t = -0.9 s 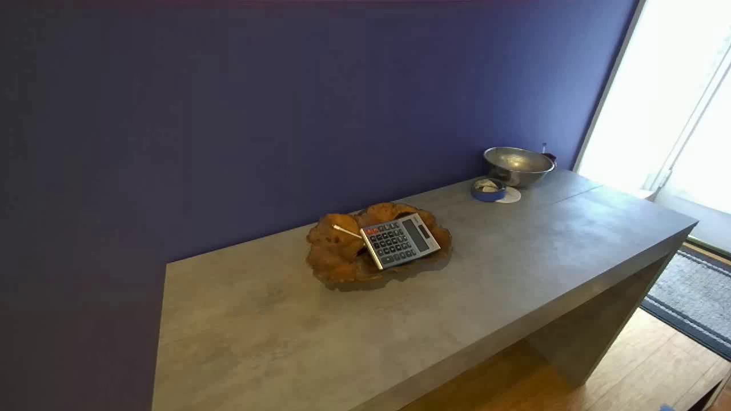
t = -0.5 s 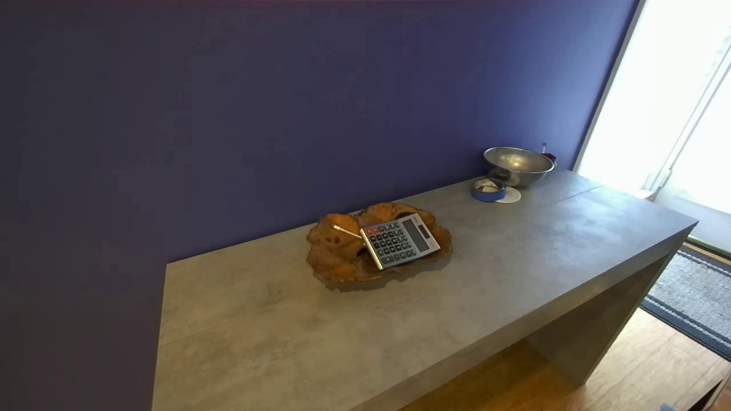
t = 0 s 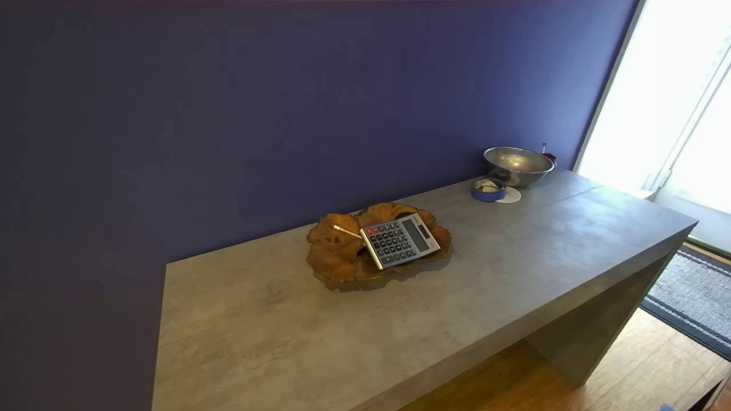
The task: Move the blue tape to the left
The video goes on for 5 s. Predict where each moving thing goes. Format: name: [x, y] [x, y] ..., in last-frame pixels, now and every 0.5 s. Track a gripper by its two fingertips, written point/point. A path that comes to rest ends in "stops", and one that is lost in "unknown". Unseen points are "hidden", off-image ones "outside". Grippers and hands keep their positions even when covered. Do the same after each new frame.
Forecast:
blue tape roll: [488, 190] [488, 190] [488, 190] [488, 190] [488, 190] [487, 190] [487, 190] [486, 189] [472, 185] [463, 192] [463, 192]
gripper: outside [628, 41]/[598, 36] [573, 127]/[537, 129] [559, 141]/[523, 143] [535, 177]/[499, 171] [517, 190]/[487, 178] [504, 195]/[485, 187] [505, 193]/[500, 192] [489, 186]/[484, 185] [481, 192]/[477, 192] [482, 192]/[477, 191]

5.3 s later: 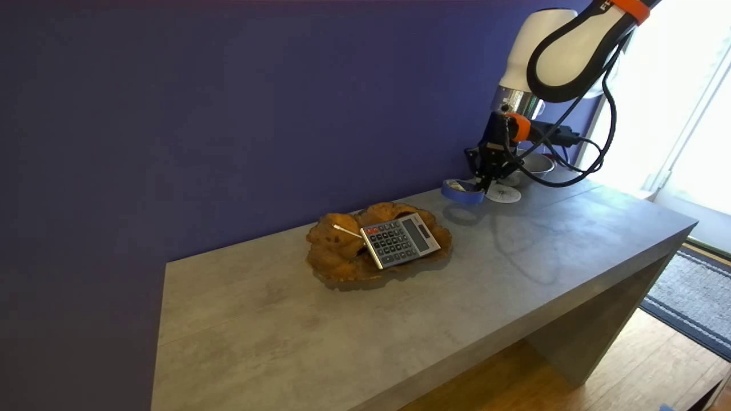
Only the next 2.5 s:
blue tape roll: [463, 192] [419, 197] [382, 217] [346, 261] [318, 312] [322, 336]
gripper: [481, 192]/[477, 192] [439, 194]/[435, 194] [398, 211]/[394, 212] [367, 244]/[363, 246] [329, 290]/[326, 294] [332, 308]/[327, 316]

